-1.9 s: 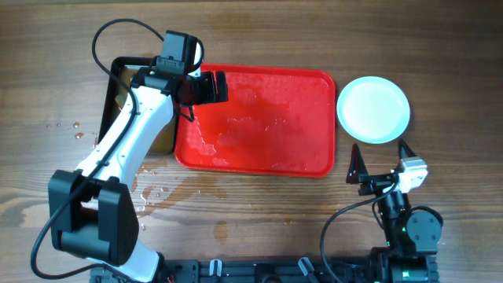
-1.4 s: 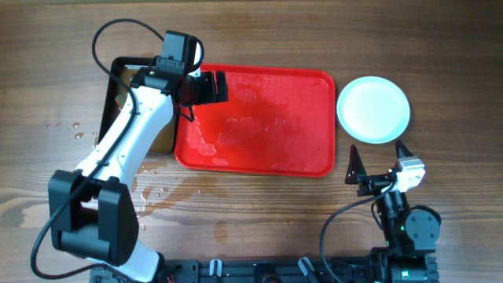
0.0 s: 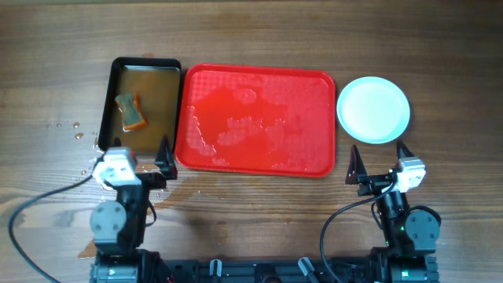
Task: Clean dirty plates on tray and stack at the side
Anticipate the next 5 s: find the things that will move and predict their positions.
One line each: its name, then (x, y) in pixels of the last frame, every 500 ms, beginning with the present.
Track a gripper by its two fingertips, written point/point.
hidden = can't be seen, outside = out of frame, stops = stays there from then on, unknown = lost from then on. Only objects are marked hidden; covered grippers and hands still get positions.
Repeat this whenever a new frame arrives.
robot's left gripper: (118, 138)/(162, 135) (123, 150)/(165, 147) (126, 152)/(167, 150) stops

